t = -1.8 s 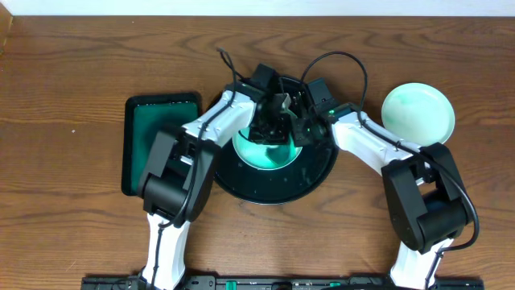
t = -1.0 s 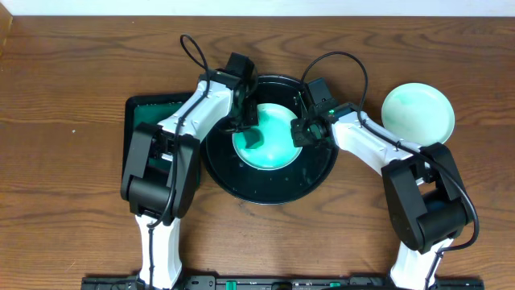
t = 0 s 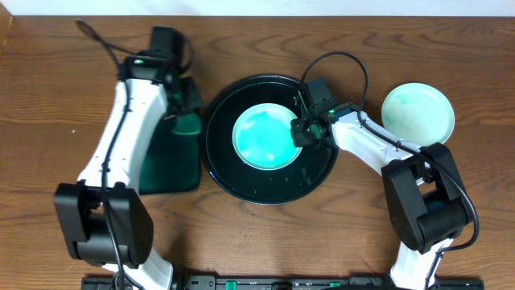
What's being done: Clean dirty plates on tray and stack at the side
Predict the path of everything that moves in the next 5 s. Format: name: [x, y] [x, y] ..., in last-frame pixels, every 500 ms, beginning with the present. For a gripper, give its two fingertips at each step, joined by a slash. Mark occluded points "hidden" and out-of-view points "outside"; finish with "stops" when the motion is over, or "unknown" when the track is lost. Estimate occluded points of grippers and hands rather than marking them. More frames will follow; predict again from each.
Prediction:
green sponge: [186, 119] [174, 139] [165, 155] stops
mint green plate: [267, 137] [267, 137] [270, 136] [283, 131] [299, 111] [297, 113] [298, 116] [284, 128] [296, 114] [323, 108] [407, 134]
robot's left gripper: [183, 106]/[185, 105] [155, 146]/[163, 141] [167, 146]/[191, 132] [170, 148]/[194, 133] stops
robot's right gripper: [301, 135]/[301, 135] [301, 136]/[301, 136] [301, 134]/[301, 134] [316, 113]/[316, 113] [301, 90]/[301, 90] [294, 93]/[294, 93] [296, 93]/[296, 93] [284, 112]/[284, 112] [297, 114]/[297, 114] [373, 90]/[373, 90] [487, 137]/[487, 137]

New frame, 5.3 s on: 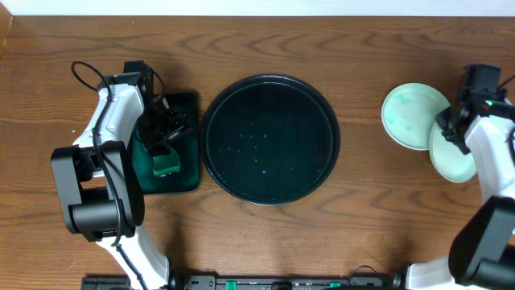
mint green plate: [457, 150] [462, 162] [462, 164] [446, 149] [431, 135] [415, 120] [413, 120] [412, 118] [414, 113] [416, 108] [411, 108]
robot's right gripper: [463, 132]/[463, 132] [433, 131]/[433, 131] [455, 151]/[455, 151] [439, 142]/[439, 142] [385, 113]/[406, 122] [399, 114]/[426, 122] [428, 121]/[430, 122] [419, 116]/[420, 117] [438, 129]/[439, 130] [437, 127]/[445, 133] [421, 102]/[421, 102]

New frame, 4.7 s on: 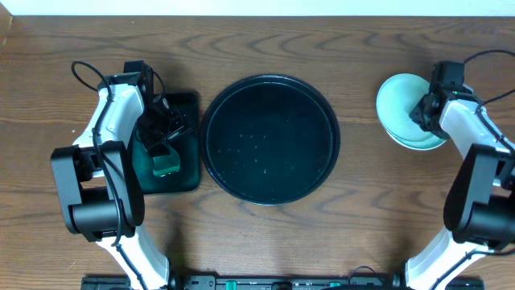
mint green plate: [410, 108] [411, 108] [411, 108] [411, 108] [414, 107] [418, 110] [418, 116] stops
robot's left gripper: [171, 150]/[195, 134] [171, 150]/[195, 134] [171, 150]/[195, 134] [171, 150]/[195, 134] [171, 150]/[195, 135] [171, 150]/[195, 134] [170, 149]/[195, 134] [162, 128]/[189, 116] [119, 123]/[158, 118] [103, 147]/[149, 145] [115, 148]/[160, 150]
robot's right gripper: [427, 117]/[440, 125] [414, 109]/[414, 109] [431, 129]/[431, 129] [426, 123]/[426, 123] [423, 132]/[423, 132] [422, 140]/[422, 140] [425, 122]/[436, 128] [385, 101]/[426, 113] [379, 101]/[423, 106] stops

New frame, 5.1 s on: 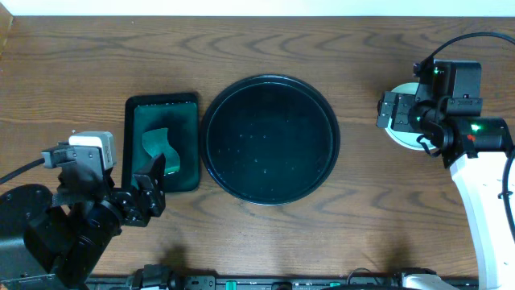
robot's left gripper: [115, 147]/[160, 150] [122, 169]/[166, 172] [120, 140]/[167, 150] [150, 154]/[187, 162] [162, 161]/[195, 168] stops
robot's right gripper: [380, 104]/[423, 109] [380, 104]/[423, 109] [380, 104]/[424, 109] [380, 105]/[424, 110] [380, 105]/[424, 110] [380, 105]/[424, 110] [380, 105]/[424, 110] [387, 103]/[433, 109] [433, 114]/[494, 122] [432, 159]/[487, 165] [383, 160]/[428, 155]

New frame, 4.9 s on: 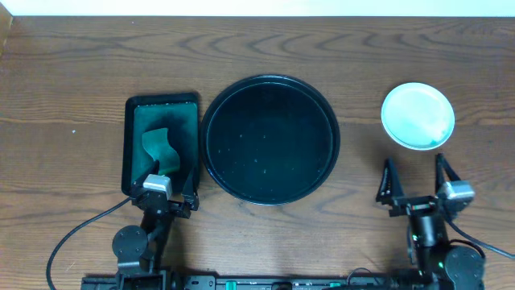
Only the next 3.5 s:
robot's right gripper: [388, 159]/[435, 155] [366, 167]/[410, 157] [358, 174]/[401, 159] stops

